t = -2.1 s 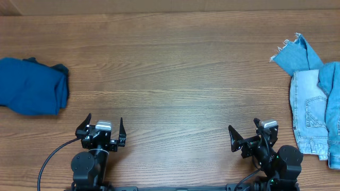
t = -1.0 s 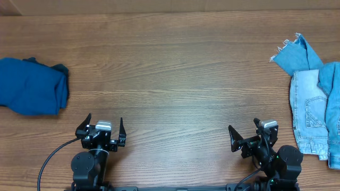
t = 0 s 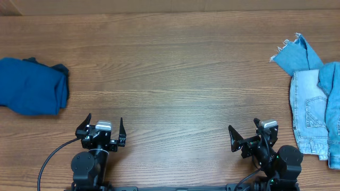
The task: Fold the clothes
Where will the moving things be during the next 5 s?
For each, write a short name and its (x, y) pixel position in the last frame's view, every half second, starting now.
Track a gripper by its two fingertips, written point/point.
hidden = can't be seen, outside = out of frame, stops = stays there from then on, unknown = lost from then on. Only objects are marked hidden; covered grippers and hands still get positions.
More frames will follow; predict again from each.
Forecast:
blue jeans with frayed hems: (320, 85) (320, 85) (320, 85) (320, 85) (320, 85) (320, 85) (320, 85) (319, 79) (317, 73) (275, 39) (202, 56)
pale folded denim garment: (318, 113) (318, 113) (318, 113) (318, 113) (318, 113) (318, 113) (318, 113) (316, 107) (314, 101) (311, 100) (311, 98)
robot's left gripper: (91, 114)/(120, 118) (91, 114)/(120, 118) (103, 110)/(131, 120) (95, 88)/(126, 99) (111, 74)/(136, 82) (116, 78)/(139, 84) (117, 80)/(140, 83) (116, 79)/(140, 81) (116, 79)/(140, 80) (116, 79)/(140, 80) (106, 70)/(132, 69)
robot's right gripper: (230, 125)/(253, 121) (230, 125)/(253, 121) (227, 122)/(247, 115) (260, 76)/(282, 91) outside outside outside outside outside (267, 6)/(267, 6) (171, 47)/(191, 46)

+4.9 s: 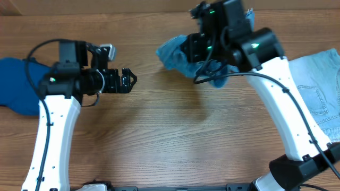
blue jeans with frayed hems: (205, 55) (194, 62) (194, 62) (193, 59) (194, 50) (195, 33) (169, 38) (205, 27) (223, 37) (171, 72) (159, 73)
robot's left gripper: (112, 79)/(136, 79) (119, 66)/(145, 70) (158, 98)/(178, 108) (168, 99)/(173, 105) (175, 30)/(177, 31) outside outside outside outside outside outside
robot's right gripper: (182, 48)/(184, 48) (228, 34)/(250, 42) (243, 38)/(263, 50) (243, 36)/(263, 49) (253, 39)/(274, 53) (231, 58)/(247, 66) (210, 61)/(224, 63) (263, 60)/(276, 73) (262, 60)/(275, 73) (263, 61)/(276, 74) (206, 73)/(222, 77)

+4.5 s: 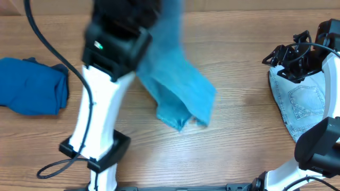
blue jeans with frayed hems: (171, 72) (159, 73) (147, 74) (163, 72) (184, 74) (192, 74) (186, 74) (198, 76) (184, 81) (182, 82) (182, 82)
robot's left gripper: outside outside outside outside (139, 13)/(163, 25) (146, 52)/(160, 62) (124, 57)/(125, 57) (89, 43)/(99, 42) (89, 40)/(107, 39) (127, 66)/(137, 67) (101, 76)/(116, 71)
robot's right gripper: (263, 61)/(276, 74) (206, 73)/(222, 77) (180, 102)/(180, 102) (267, 92)/(267, 92) (267, 56)/(280, 66) (230, 74)/(248, 84) (230, 83)/(244, 93) (275, 93)/(282, 105) (262, 83)/(275, 97) (242, 83)/(256, 95) (242, 85)/(256, 97)

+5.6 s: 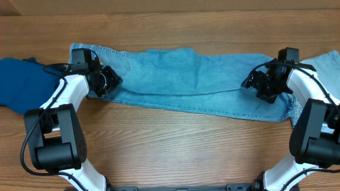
blue jeans with frayed hems: (182, 82) (174, 77) (178, 79) (176, 77) (176, 76) (177, 80) (178, 83) (178, 85) (178, 85) (178, 84) (170, 79)
robot's left gripper: (118, 84)/(122, 80) (112, 30)/(112, 30) (120, 32)/(120, 32) (119, 19)/(119, 19) (119, 23)/(119, 23) (107, 18)/(107, 18) (91, 32)/(103, 32) (104, 60)/(117, 59) (79, 53)/(95, 49) (89, 69)/(92, 68) (69, 23)/(69, 23)
robot's right gripper: (242, 85)/(256, 97) (243, 89)/(257, 101) (241, 106)/(251, 116) (255, 86)/(264, 99) (255, 83)/(256, 85) (271, 83)/(271, 83) (293, 65)/(293, 65) (283, 83)/(283, 83) (273, 81)/(289, 96) stops

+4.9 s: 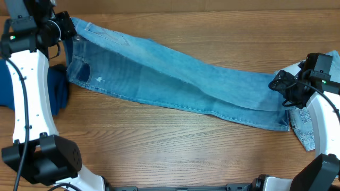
blue jeans with frayed hems: (170, 79) (170, 79) (170, 78) (173, 80) (175, 82) (178, 84) (179, 85) (181, 86) stops
robot's left gripper: (71, 25)/(71, 25) (71, 27)/(71, 27) (71, 27)/(71, 27) (66, 29)/(66, 29) (71, 24)/(71, 24) (107, 25)/(107, 25) stops
robot's right gripper: (273, 82)/(289, 97) (267, 104)/(279, 120) (265, 101)/(267, 104) (289, 107)/(289, 107) (285, 108)/(285, 108) (279, 77)/(286, 87) (275, 84)/(279, 90) (265, 92)/(277, 105) (211, 86)/(227, 80) (188, 102)/(201, 90) (210, 99)/(211, 99)

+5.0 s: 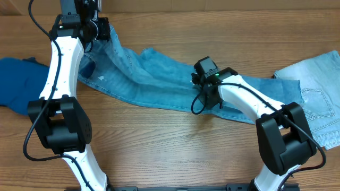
blue jeans with frayed hems: (182, 86) (162, 80) (121, 113) (160, 131) (190, 162) (164, 117) (162, 97) (172, 88) (178, 85) (162, 90) (158, 91)
robot's left gripper: (107, 27)/(107, 27) (86, 26)/(86, 26) (38, 73)/(38, 73) (3, 139)/(4, 139) outside (80, 43)/(81, 43) (102, 32)/(104, 32) (88, 23)/(101, 21) (139, 52)/(142, 53) (105, 74)/(105, 74) (102, 75)/(102, 75)
robot's right gripper: (210, 99)/(211, 99) (227, 90)/(228, 90) (242, 88)/(243, 88) (323, 97)/(323, 97) outside (275, 68)/(276, 68) (236, 48)/(239, 48) (265, 51)/(279, 52) (249, 62)/(264, 65) (253, 66)/(268, 73) (247, 84)/(253, 84)

